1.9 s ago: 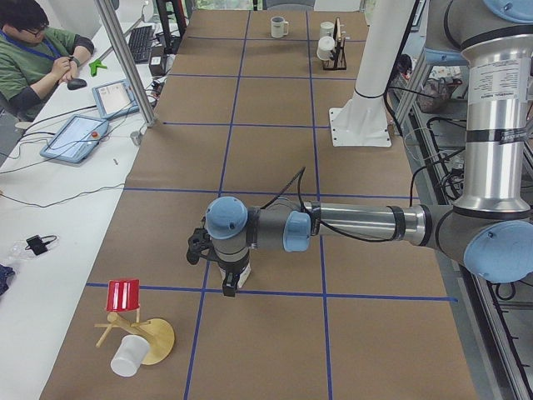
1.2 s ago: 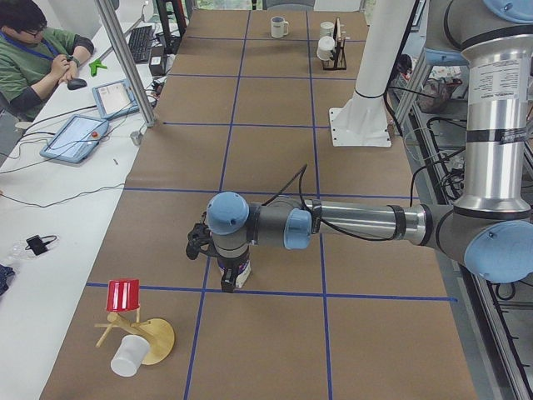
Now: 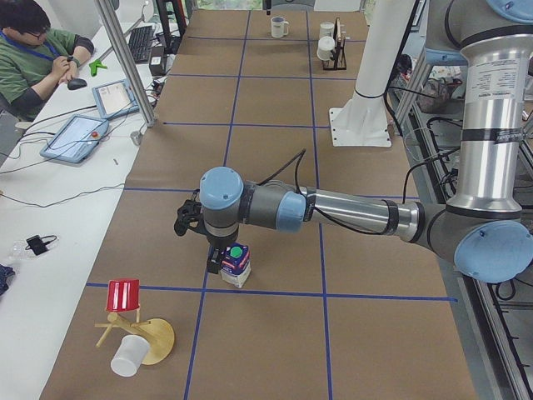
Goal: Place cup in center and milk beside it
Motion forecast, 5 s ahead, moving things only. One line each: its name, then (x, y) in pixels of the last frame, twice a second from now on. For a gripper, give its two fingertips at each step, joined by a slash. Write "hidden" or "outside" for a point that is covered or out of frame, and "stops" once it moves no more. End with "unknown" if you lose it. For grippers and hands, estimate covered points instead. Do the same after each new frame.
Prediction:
white mug with handle: (279, 28) (279, 28) (279, 28) (279, 28) (264, 40) (249, 53) (240, 70) (250, 97) (256, 113) stops
robot's right gripper: (269, 17)/(268, 11) (277, 25)/(275, 18) (279, 29)/(277, 24) (279, 28)/(279, 27) (267, 26)/(267, 26) (241, 36)/(240, 36) (241, 70)/(241, 70) (250, 99)/(250, 98) (255, 113)/(255, 113) (255, 115)/(255, 115) (252, 118)/(251, 112)

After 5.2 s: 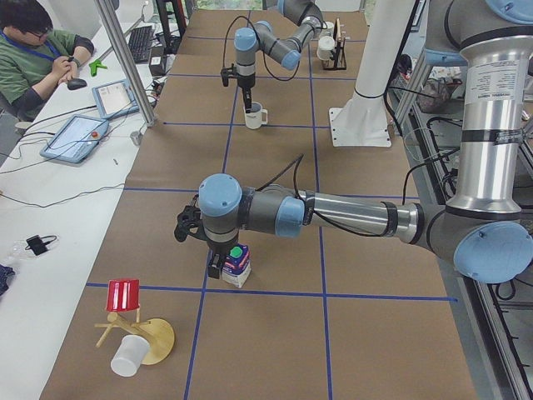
robot's left gripper: (218, 272)/(228, 243) (214, 271)/(225, 241) (210, 266)/(222, 237) (210, 265)/(222, 237) (211, 265)/(222, 237) (212, 264)/(225, 237) (208, 254)/(224, 230) (202, 242)/(222, 223) (212, 241)/(234, 225) (221, 245)/(236, 235) (230, 243)/(233, 241)
robot's right gripper: (246, 113)/(245, 104) (223, 76)/(222, 67) (229, 34)/(227, 26) (258, 15)/(255, 7) (269, 7)/outside stops

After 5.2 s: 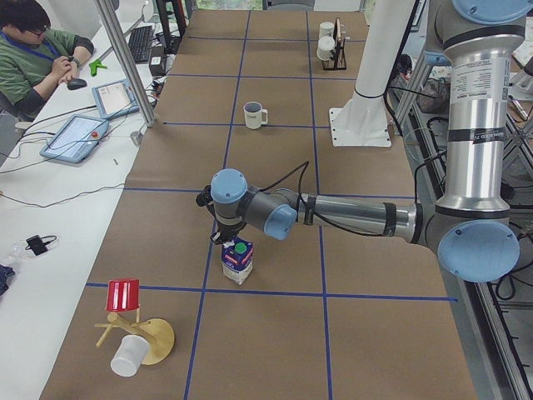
blue and white milk carton: (237, 260) (238, 237) (239, 213) (245, 174) (249, 146) (251, 133) (253, 120) stops
robot's left gripper: (230, 240)/(233, 238) (229, 225)/(231, 223) (228, 193)/(230, 190) (231, 155)/(232, 152) (243, 123)/(244, 121) (245, 105)/(246, 104) (244, 105)/(245, 103) (244, 106)/(245, 104) (236, 102)/(243, 89) (206, 130)/(217, 115) (186, 212)/(201, 192)

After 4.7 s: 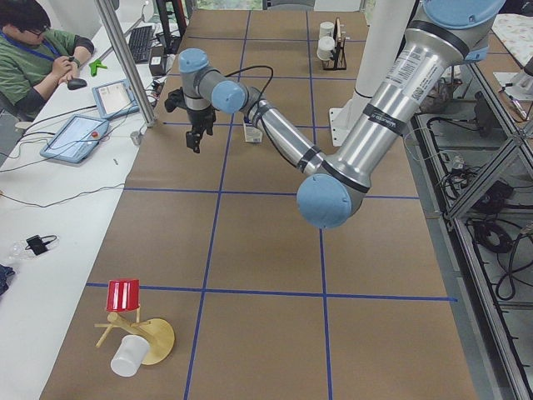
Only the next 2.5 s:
robot's left gripper: (197, 152)/(209, 135) (191, 244)/(206, 221) (215, 295)/(228, 267) (216, 285)/(230, 257) stops

